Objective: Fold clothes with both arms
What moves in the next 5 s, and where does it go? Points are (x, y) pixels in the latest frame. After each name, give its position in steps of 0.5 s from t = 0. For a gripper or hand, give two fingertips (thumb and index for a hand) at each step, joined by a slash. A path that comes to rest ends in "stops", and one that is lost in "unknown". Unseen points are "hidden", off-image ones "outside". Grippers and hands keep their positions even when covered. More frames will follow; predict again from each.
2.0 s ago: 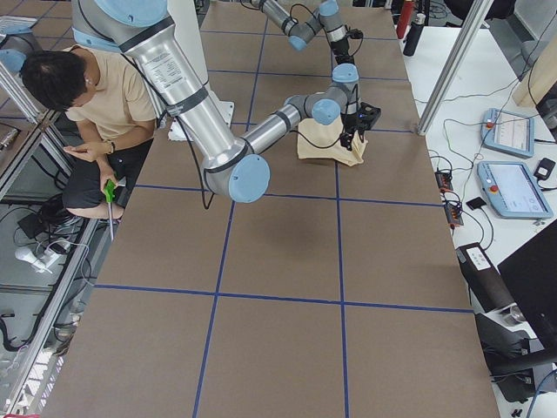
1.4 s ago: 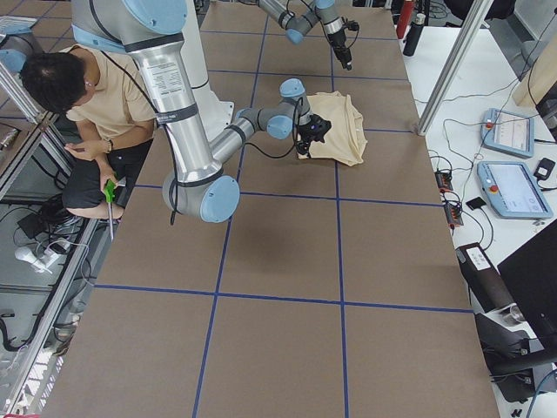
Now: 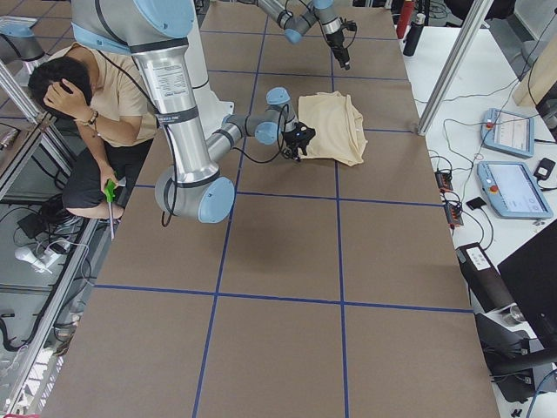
pale yellow shirt: (332, 128) (332, 128) (309, 136) (283, 145) (266, 151) (266, 151) (266, 151) (266, 151) (269, 148) (274, 145) (281, 140)
robot's left gripper: (344, 68)/(348, 70) (344, 68)/(348, 70) (343, 64)/(347, 65) (314, 69)/(318, 67) (283, 85)/(288, 88) (276, 95)/(280, 100) (274, 107)/(277, 112) (272, 109)/(274, 114) (270, 111)/(272, 115) (276, 110)/(277, 110) (310, 101)/(310, 102)
robot's right gripper: (306, 154)/(298, 162) (302, 155)/(302, 156) (277, 156)/(276, 156) (227, 155)/(227, 155) (211, 153)/(208, 156) (227, 132)/(214, 147) (270, 124)/(256, 141) (283, 117)/(270, 133) (284, 117)/(271, 133) (286, 120)/(273, 135) (289, 124)/(275, 139)

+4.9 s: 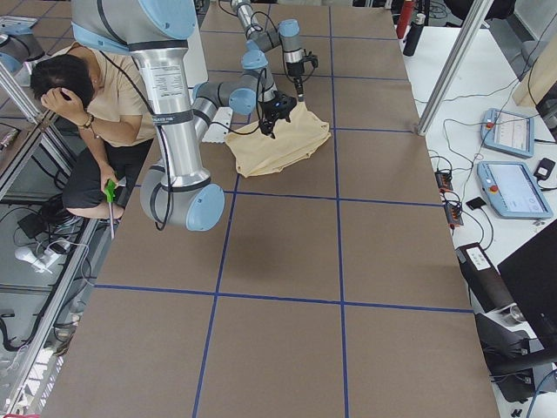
pale yellow shirt: (278, 142) (295, 133) (307, 127) stops
robot's left gripper: (303, 102)/(303, 102) (344, 106)/(344, 106) (353, 102)/(355, 104) (354, 99)/(356, 102) (350, 94)/(352, 97) (346, 86)/(348, 88) (346, 85)/(347, 88) (345, 84)/(346, 86) (313, 79)/(317, 79) (271, 99)/(276, 100) (258, 104)/(262, 106)
robot's right gripper: (288, 123)/(274, 138) (291, 122)/(277, 137) (286, 118)/(272, 132) (269, 126)/(254, 137) (270, 130)/(254, 138) (272, 133)/(257, 139) (266, 136)/(262, 138) (263, 135)/(262, 136) (262, 132)/(261, 133) stops

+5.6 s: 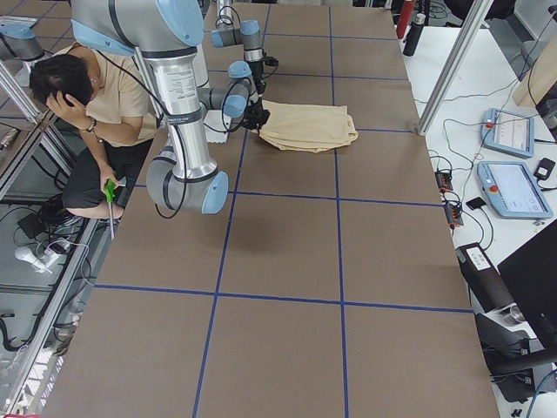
pale yellow shirt: (307, 127) (308, 127) (308, 126) (312, 127) (316, 127) (320, 127) (322, 127) (323, 126) stops
hand on the left: (67, 96)/(59, 91) (67, 98)/(60, 96) (67, 99)/(60, 101) (69, 105)/(62, 106) (71, 115)/(64, 117) (74, 137)/(67, 139) (77, 149)/(71, 152) (80, 139)/(79, 139) (88, 100)/(90, 95) (88, 75)/(88, 67) (67, 80)/(56, 73)
robot's left gripper: (260, 102)/(260, 102) (254, 90)/(254, 90) (280, 84)/(281, 84) (317, 91)/(317, 91) (331, 96)/(331, 96) (335, 100)/(335, 100) (336, 101)/(336, 101) (337, 101)/(337, 101) (345, 93)/(346, 93) (346, 88)/(350, 89) (348, 75)/(352, 76)
robot's right gripper: (261, 133)/(260, 133) (260, 129)/(259, 129) (286, 123)/(285, 123) (325, 125)/(324, 125) (333, 131)/(332, 132) (337, 133)/(336, 134) (340, 133)/(338, 134) (345, 130)/(338, 134) (353, 129)/(345, 133) (350, 121)/(341, 125) (331, 118)/(328, 121)

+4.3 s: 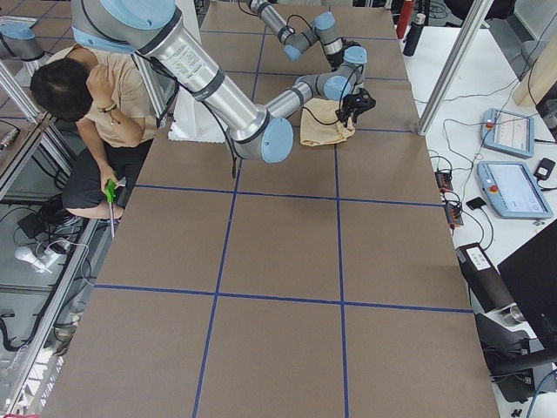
hand on the left: (94, 73)/(98, 64) (74, 78)/(66, 71) (66, 85)/(52, 80) (67, 92)/(51, 89) (60, 96)/(48, 96) (53, 100)/(45, 104) (57, 114)/(52, 120) (79, 146)/(75, 152) (101, 178)/(99, 183) (104, 182)/(103, 187) (104, 181)/(104, 187)
robot's left gripper: (346, 90)/(350, 91) (348, 79)/(352, 80) (348, 73)/(352, 74) (346, 71)/(350, 72) (347, 67)/(350, 68) (342, 54)/(343, 56) (339, 30)/(339, 33) (332, 11)/(330, 14) (322, 5)/(321, 7) (320, 0)/(317, 6) (317, 1)/(314, 8)
robot's right gripper: (353, 123)/(345, 127) (336, 118)/(329, 122) (332, 123)/(332, 123) (352, 131)/(352, 131) (378, 142)/(378, 142) (385, 171)/(385, 171) (384, 214)/(384, 214) (343, 258)/(343, 258) (308, 277)/(308, 277) (309, 268)/(308, 280) (307, 251)/(304, 279)

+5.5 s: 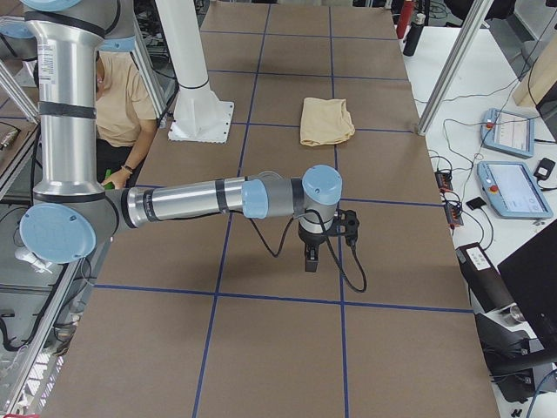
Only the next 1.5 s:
robot's right gripper: (309, 240)/(309, 268) (313, 236)/(313, 264) (316, 228)/(318, 256) (320, 220)/(323, 248)

